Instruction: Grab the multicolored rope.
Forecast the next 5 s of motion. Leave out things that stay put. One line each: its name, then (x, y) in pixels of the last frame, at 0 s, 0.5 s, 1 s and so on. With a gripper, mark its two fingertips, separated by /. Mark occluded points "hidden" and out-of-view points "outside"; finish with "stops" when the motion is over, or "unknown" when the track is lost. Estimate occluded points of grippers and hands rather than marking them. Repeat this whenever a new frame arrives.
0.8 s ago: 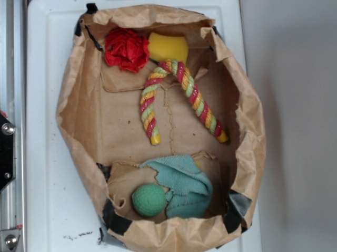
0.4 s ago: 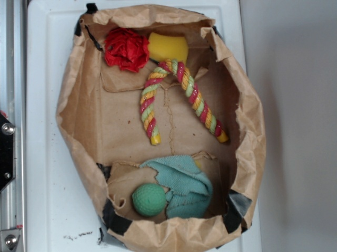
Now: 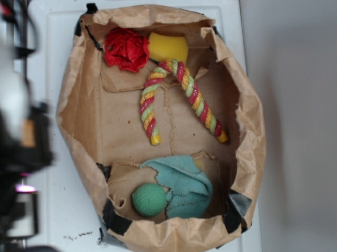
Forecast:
gripper: outside (155, 157)/(155, 113) (163, 156)/(163, 112) (154, 151)/(162, 109) (155, 142)/(171, 103) (162, 132)/(184, 97) (173, 122)/(199, 92) (188, 115)/(214, 88) (189, 110)/(209, 92) (191, 106)/(205, 95) (195, 104)/(208, 92)

